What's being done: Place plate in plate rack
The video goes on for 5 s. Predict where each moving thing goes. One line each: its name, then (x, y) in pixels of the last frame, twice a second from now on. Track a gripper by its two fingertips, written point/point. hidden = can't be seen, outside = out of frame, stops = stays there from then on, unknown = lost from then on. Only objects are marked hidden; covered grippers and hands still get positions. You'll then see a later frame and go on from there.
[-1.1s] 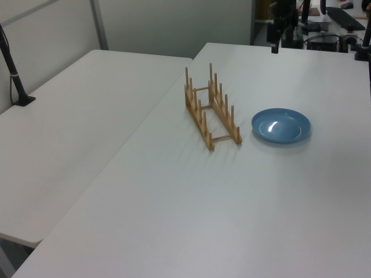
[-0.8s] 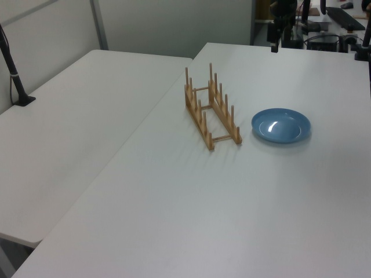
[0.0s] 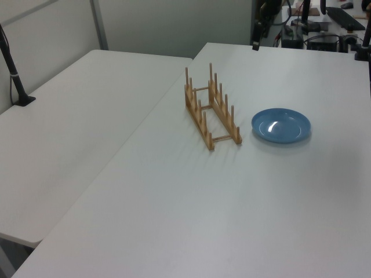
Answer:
blue plate: (281, 126) (281, 126) (281, 126) (280, 126) (275, 117) (272, 83) (251, 55) (223, 55) (219, 74) (222, 88) (226, 100)
gripper: (264, 38)/(256, 49) (265, 71)/(261, 80) (274, 99)/(273, 107) (273, 111)/(273, 115) (275, 112)/(275, 113) (271, 69)/(271, 69) (253, 31)/(253, 32) (229, 23)/(229, 24) (226, 43)/(226, 44) (228, 58)/(227, 59) (229, 69)/(229, 70)

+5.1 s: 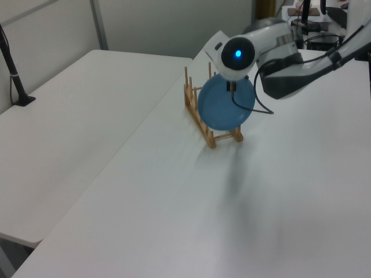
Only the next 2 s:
blue plate: (226, 101) (226, 108) stops
gripper: (230, 71)/(230, 72) (229, 74)/(228, 83) (230, 69)/(225, 96) (242, 82)/(232, 99) (273, 58)/(263, 70)

